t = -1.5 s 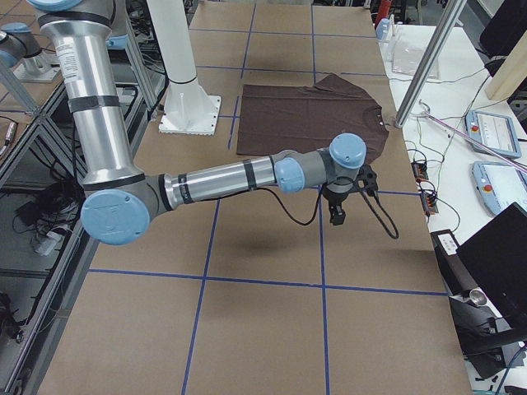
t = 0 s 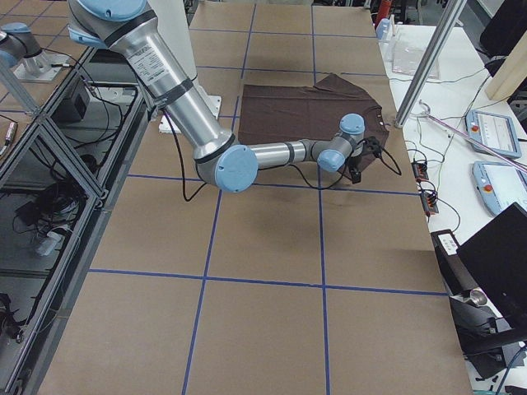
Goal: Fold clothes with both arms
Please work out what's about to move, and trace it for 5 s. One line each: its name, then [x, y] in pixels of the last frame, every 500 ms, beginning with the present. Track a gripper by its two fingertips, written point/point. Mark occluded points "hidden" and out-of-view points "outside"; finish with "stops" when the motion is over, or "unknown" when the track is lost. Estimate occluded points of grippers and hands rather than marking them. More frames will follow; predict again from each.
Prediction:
robot's left gripper: outside outside outside outside outside outside outside outside [333, 1]/[330, 7] [332, 33]/[332, 39] [336, 57]/[339, 64]
robot's right gripper: [348, 165]/[354, 182] [349, 167]/[355, 183] [349, 171]/[354, 185] [350, 174]/[353, 183] [353, 174]/[353, 175] [353, 151]/[353, 151] [343, 128]/[343, 129] [342, 126]/[343, 130] [342, 119]/[346, 134] [333, 117]/[338, 134] [331, 120]/[338, 137]

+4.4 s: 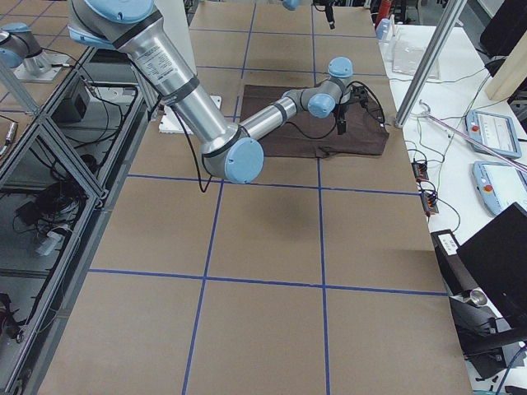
robot's left gripper: [332, 24]/[332, 29] [335, 52]/[337, 59] [335, 65]/[338, 73] [333, 68]/[336, 76] [333, 70]/[335, 77] [333, 71]/[335, 78] [335, 75]/[336, 77] [337, 76]/[337, 76] [344, 82]/[345, 83] [342, 97]/[343, 97] [336, 93]/[338, 96]

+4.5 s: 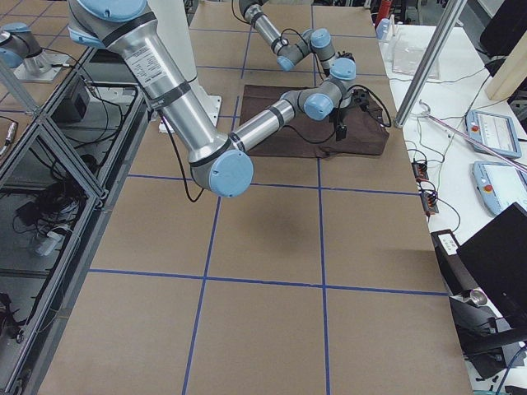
robot's left gripper: [342, 97]/[343, 97] [336, 93]/[338, 96] [313, 70]/[316, 76] [299, 51]/[301, 57] [296, 48]/[298, 53] [296, 47]/[298, 52] [296, 47]/[297, 52] [296, 46]/[297, 51] [296, 46]/[297, 51] [296, 46]/[297, 52] [284, 55]/[285, 62]
robot's right gripper: [331, 123]/[338, 140] [330, 123]/[337, 140] [313, 130]/[318, 148] [271, 139]/[272, 156] [251, 137]/[248, 153] [242, 140]/[238, 155] [240, 142]/[236, 157] [239, 145]/[235, 159] [237, 150]/[235, 158] [235, 151]/[235, 152] [239, 140]/[239, 140]

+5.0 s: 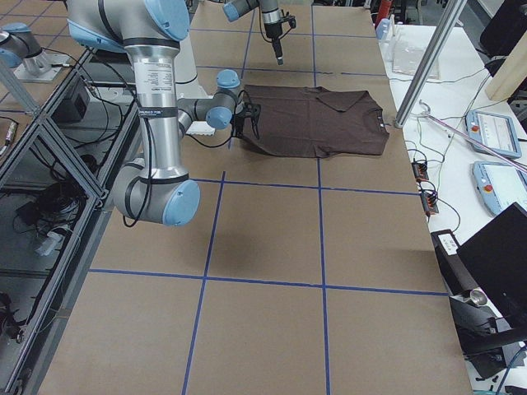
dark brown T-shirt: [312, 122] [313, 121] [313, 121] [314, 121] [314, 121] [313, 121] [309, 119] [302, 118] [294, 116] [282, 117] [293, 118]
robot's left gripper: [281, 57]/[283, 63] [249, 72]/[254, 79] [240, 79]/[246, 87] [241, 80]/[247, 88] [242, 82]/[247, 89] [244, 84]/[247, 89] [246, 86]/[246, 86] [244, 78]/[245, 78] [232, 71]/[232, 71] [224, 66]/[225, 66] [246, 61]/[246, 61]
robot's right gripper: [240, 138]/[240, 139] [245, 130]/[245, 130] [246, 126]/[246, 126] [247, 125]/[247, 126] [247, 124]/[247, 124] [248, 123]/[248, 124] [248, 123]/[248, 124] [245, 124]/[245, 125] [226, 125]/[226, 125] [214, 121]/[214, 121] [244, 115]/[244, 116]

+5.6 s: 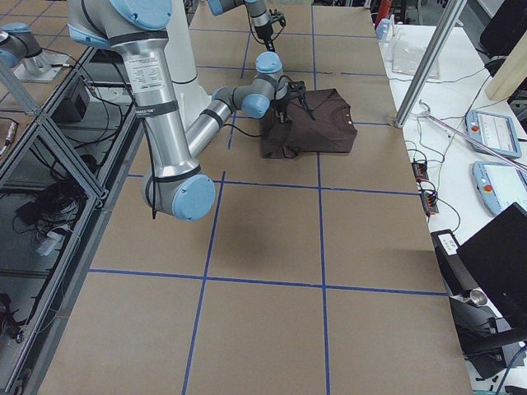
dark brown T-shirt: [306, 119] [312, 119] [316, 119] stops
robot's left gripper: [282, 62]/[282, 62] [306, 65]/[306, 65] [322, 68]/[322, 68] [327, 74]/[327, 74] [330, 77]/[330, 77] [330, 71]/[335, 78] [328, 67]/[334, 76] [326, 63]/[333, 71] [326, 62]/[332, 70] stops
robot's right gripper: [299, 126]/[299, 126] [328, 133]/[328, 133] [343, 134]/[344, 135] [349, 141]/[349, 142] [351, 139]/[351, 139] [348, 135]/[350, 141] [321, 135]/[324, 151] [301, 143]/[303, 159] [297, 145]/[298, 156] [294, 146]/[296, 155] [292, 147]/[294, 157]

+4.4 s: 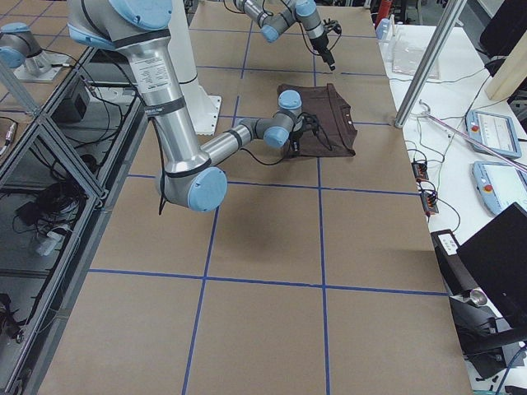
dark brown T-shirt: [317, 121] [317, 121] [317, 121] [315, 123] [307, 126] [289, 133] [272, 139] [263, 142] stops
robot's left gripper: [326, 62]/[332, 70] [325, 60]/[332, 68] [325, 59]/[331, 67] [325, 59]/[332, 67] [325, 59]/[332, 67] [324, 59]/[331, 67] [307, 67]/[313, 74] [273, 89]/[281, 96] [264, 93]/[272, 101] [261, 96]/[268, 103] [265, 100]/[266, 102]
robot's right gripper: [295, 146]/[296, 154] [293, 146]/[294, 156] [290, 148]/[291, 157] [288, 152]/[288, 153] [263, 156]/[263, 157] [219, 149]/[219, 150] [213, 132]/[214, 143] [243, 115]/[244, 135] [251, 112]/[253, 132] stops

